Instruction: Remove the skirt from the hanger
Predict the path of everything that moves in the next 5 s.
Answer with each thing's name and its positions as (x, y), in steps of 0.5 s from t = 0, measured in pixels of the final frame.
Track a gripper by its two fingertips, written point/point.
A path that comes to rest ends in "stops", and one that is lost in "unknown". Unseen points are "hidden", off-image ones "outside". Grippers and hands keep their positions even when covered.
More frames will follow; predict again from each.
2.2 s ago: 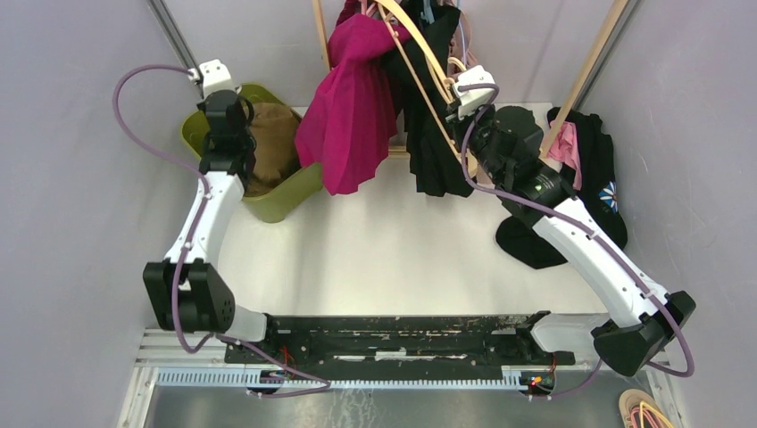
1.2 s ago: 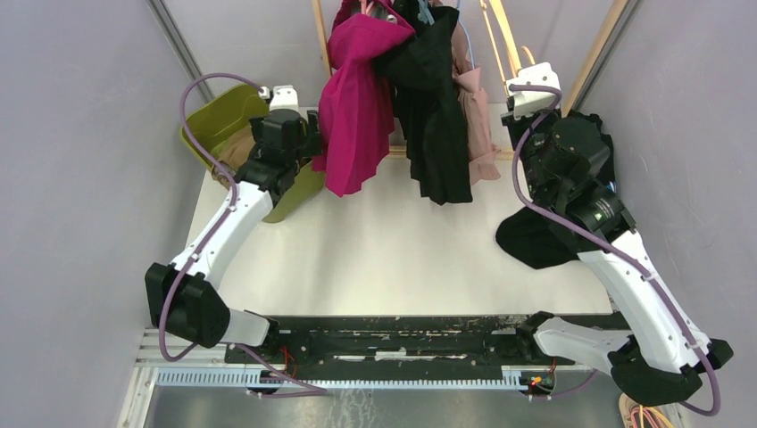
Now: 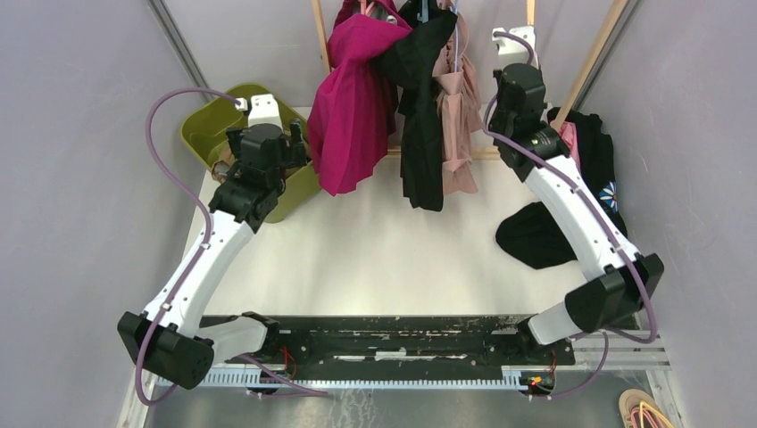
wooden hanger: (530, 24) (533, 14) (541, 12) hidden hidden hidden hidden hidden (523, 47) (512, 51) (512, 55)
robot's left gripper: (253, 149)/(291, 143) (251, 145)/(289, 141) (250, 144)/(289, 139) (248, 143)/(287, 139) (239, 147)/(278, 142) (232, 149)/(272, 143) (226, 150)/(267, 143) (229, 149)/(270, 143) (225, 150)/(267, 143) (222, 156)/(264, 149) (222, 159)/(265, 152)
robot's right gripper: (532, 80)/(536, 80) (537, 26)/(542, 26) (543, 9)/(547, 9) (537, 0)/(541, 1) outside (547, 3)/(551, 4) (538, 7)/(542, 8) (535, 20)/(539, 20) (527, 32)/(531, 32) (506, 51)/(525, 52) (506, 55)/(531, 57)

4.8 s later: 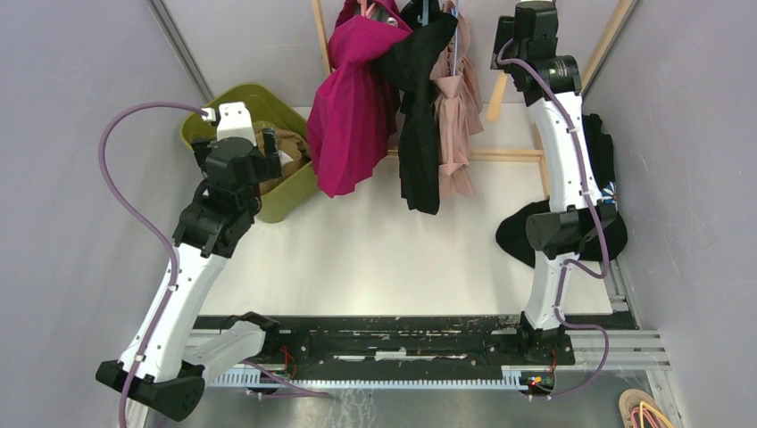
pale pink ruffled skirt: (455, 106) (455, 106) (455, 106) (455, 106) (455, 106) (455, 106) (455, 106) (462, 104) (470, 100) (469, 100) (475, 100)
robot's left gripper: (221, 157)/(264, 151) (228, 161)/(269, 156) (230, 163)/(272, 158) (239, 163)/(280, 160) (253, 165)/(292, 165) (255, 166)/(294, 166) (249, 166)/(288, 165) (243, 165)/(283, 165) (239, 168)/(279, 167) stops
robot's right gripper: (503, 55)/(527, 56) (517, 42)/(548, 44) (505, 46)/(534, 47) (519, 42)/(551, 42) (495, 43)/(521, 41) (443, 52)/(466, 50) (447, 37)/(468, 37) (461, 40)/(477, 41) (465, 46)/(465, 46) (467, 44)/(467, 44) (482, 38)/(482, 38)

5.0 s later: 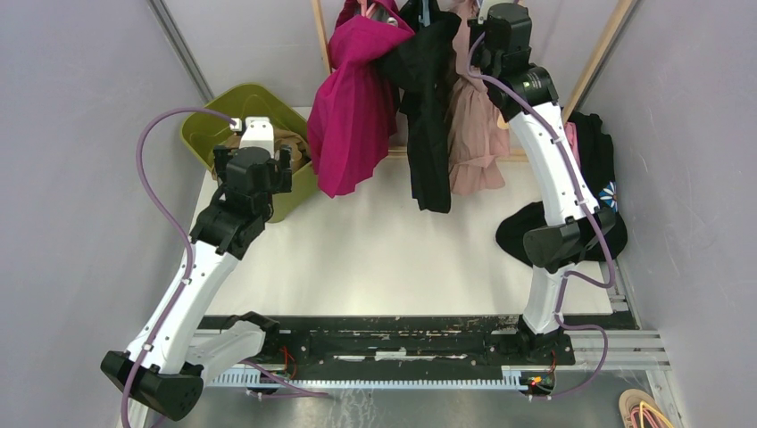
pale pink ruffled skirt: (475, 100) (475, 91) (481, 77) (491, 71) (489, 69) (487, 87) (490, 129) (498, 167) (495, 193) (491, 219) (477, 218)
light blue wire hanger: hidden hidden hidden hidden (475, 14) (474, 29) (487, 58) (496, 90) (492, 115) (488, 141) (462, 143)
wooden hanger: (509, 57) (527, 54) (511, 54) (511, 52) (516, 57) (515, 57) (526, 53) (529, 45) (527, 47) (524, 49) (517, 50)
robot's left gripper: (234, 168)/(275, 167) (238, 172)/(278, 171) (241, 172)/(281, 171) (244, 173)/(284, 173) (246, 175)/(285, 176) (249, 176)/(287, 177) (261, 164)/(298, 167) (314, 132)/(347, 145) (365, 128)/(395, 149) (363, 125)/(395, 146) (351, 128)/(384, 148)
robot's right gripper: (482, 38)/(482, 38) (491, 25)/(491, 25) (481, 15)/(481, 15) (493, 14)/(493, 14) (497, 17)/(497, 17) (492, 43)/(492, 43) (513, 76)/(513, 76) (509, 131)/(509, 131) (511, 165)/(511, 165) (504, 174)/(504, 174) (458, 164)/(458, 164)

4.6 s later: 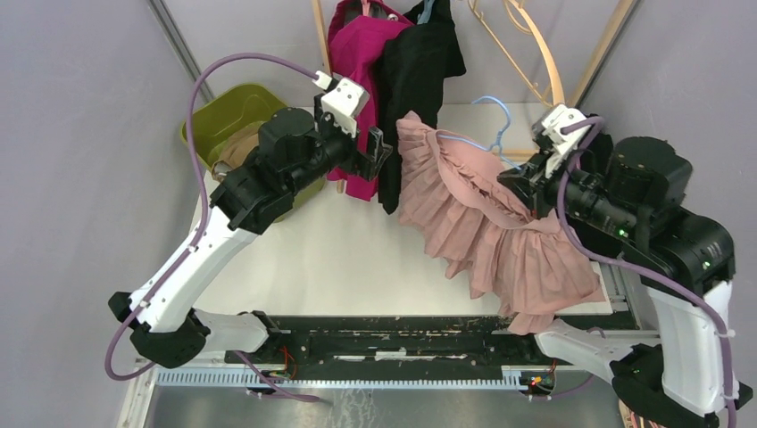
pale pink ruffled skirt: (491, 222) (475, 217) (459, 212) (452, 213) (429, 201) (422, 193) (428, 192) (423, 191) (396, 184) (375, 200) (324, 155)
light blue wire hanger: (487, 144) (458, 142) (429, 140) (418, 142) (412, 134) (412, 135) (416, 142) (410, 128) (385, 96) (410, 60) (448, 49)
wooden hanger: (524, 50) (515, 50) (507, 50) (508, 45) (504, 45) (502, 45) (500, 47) (499, 51) (502, 55) (513, 54) (518, 54)
magenta pleated skirt: (360, 98) (357, 97) (354, 95) (350, 95) (350, 95) (348, 95) (348, 95) (345, 95) (339, 93) (339, 92) (344, 88)
robot's left gripper: (359, 126)/(391, 146) (352, 127)/(385, 146) (362, 130)/(394, 148) (376, 158)/(383, 162) (361, 140)/(361, 140) (335, 105)/(335, 105) (341, 103)/(341, 103) (343, 102)/(343, 102) (328, 105)/(328, 105) (342, 127)/(342, 127) (292, 73)/(292, 73)
robot's right gripper: (496, 174)/(496, 174) (455, 164)/(455, 164) (438, 163)/(438, 163) (436, 165)/(436, 165) (435, 161)/(435, 161) (436, 165)/(436, 165) (452, 175)/(452, 175) (465, 177)/(465, 177) (420, 144)/(420, 144) (405, 81)/(405, 81) (456, 91)/(456, 91)

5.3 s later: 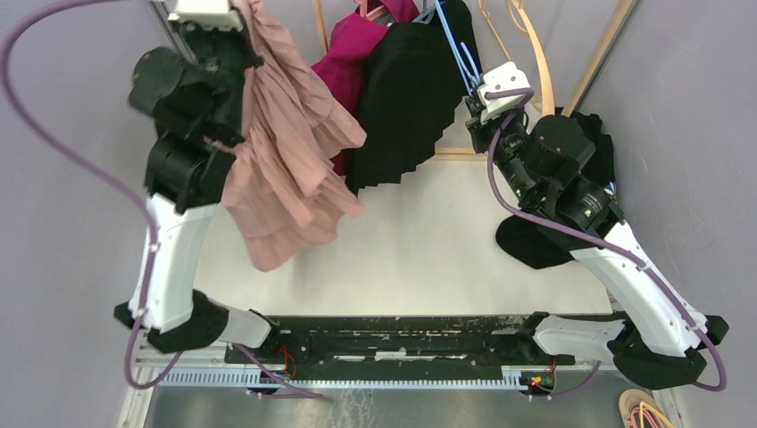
pale pink ruffled skirt: (284, 142) (253, 118) (218, 115) (234, 133) (249, 145) (254, 147) (254, 147) (254, 145) stops
light blue wire hanger: (455, 45) (450, 41) (443, 36) (447, 41) (451, 44) (464, 36) (476, 57) (478, 52) (474, 43) (461, 39) (452, 38)
magenta pleated skirt: (343, 87) (339, 82) (327, 89) (341, 94) (352, 97) stops
robot's left gripper: outside outside outside (244, 95)/(244, 95) (268, 168)/(273, 168) (247, 129)/(283, 124) (254, 137)/(291, 134) (244, 147)/(283, 143) (238, 155)/(277, 150) (238, 167)/(275, 162) (235, 172)/(272, 166)
robot's right gripper: (468, 97)/(468, 97) (466, 99)/(466, 99) (467, 99)/(467, 99) (463, 110)/(463, 110) (484, 120)/(484, 120) (484, 112)/(484, 112) (483, 82)/(483, 82) (486, 45)/(486, 45) (475, 32)/(475, 32) (474, 13)/(474, 13) (462, 5)/(462, 5)

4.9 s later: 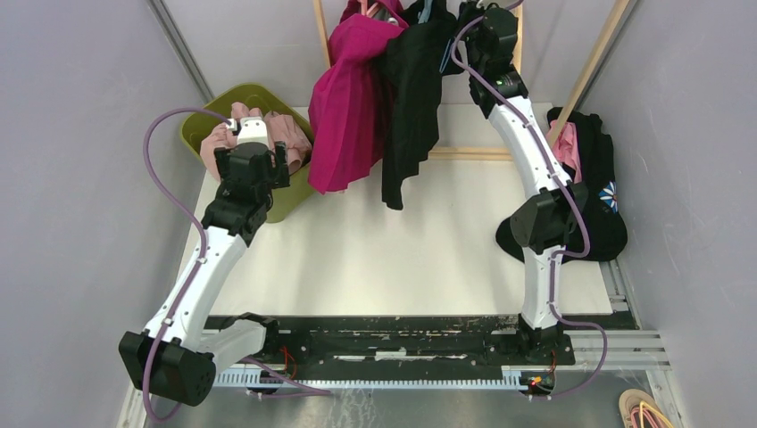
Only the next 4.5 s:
light blue wire hanger: (452, 38) (453, 39) (458, 45) (456, 42) (456, 43) (457, 46) (454, 49) (457, 50) (464, 53) (469, 60)
wooden hanger: (515, 54) (524, 54) (536, 57) (542, 55) (538, 54) (524, 54) (510, 54) (506, 54) (518, 54) (521, 54)
robot's right gripper: (463, 5)/(463, 5) (464, 10)/(464, 10) (466, 25)/(466, 25) (471, 4)/(471, 4) (465, 24)/(465, 24) (466, 27)/(466, 27) (461, 37)/(461, 37) (458, 36)/(458, 36) (454, 54)/(460, 56) (462, 48)/(478, 51)

